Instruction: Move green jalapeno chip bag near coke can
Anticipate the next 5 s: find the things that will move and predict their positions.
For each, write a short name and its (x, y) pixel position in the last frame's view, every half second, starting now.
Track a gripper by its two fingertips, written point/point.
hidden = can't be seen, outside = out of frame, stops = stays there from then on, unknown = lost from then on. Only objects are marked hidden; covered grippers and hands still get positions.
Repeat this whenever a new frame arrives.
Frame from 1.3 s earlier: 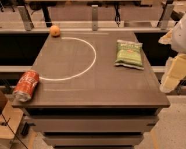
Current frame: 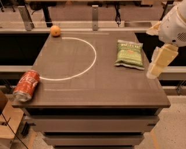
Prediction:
green jalapeno chip bag: (129, 55) (129, 55) (129, 55) (129, 55) (129, 55) (129, 55) (129, 55) (129, 54) (128, 53) (124, 50) (118, 40)
robot gripper: (150, 76)/(147, 32) (145, 71)/(144, 29) (138, 66)/(141, 29) (131, 62)/(138, 29) (126, 60)/(136, 31) (124, 63)/(135, 38) (123, 66)/(134, 44) (122, 61)/(129, 47) (121, 58)/(126, 47) (119, 51)/(122, 44) (115, 39)/(116, 33)

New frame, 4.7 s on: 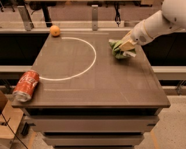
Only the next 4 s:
green jalapeno chip bag: (122, 49) (115, 36) (109, 32) (100, 34) (83, 39) (69, 45) (64, 53) (58, 61) (60, 73)
robot gripper: (119, 48)/(120, 43) (112, 34)/(113, 29) (106, 30)/(107, 24) (98, 32)/(98, 26) (81, 38)/(80, 30) (68, 44)/(67, 36) (62, 52)/(61, 44) (56, 60)/(56, 51) (59, 69)/(56, 55)

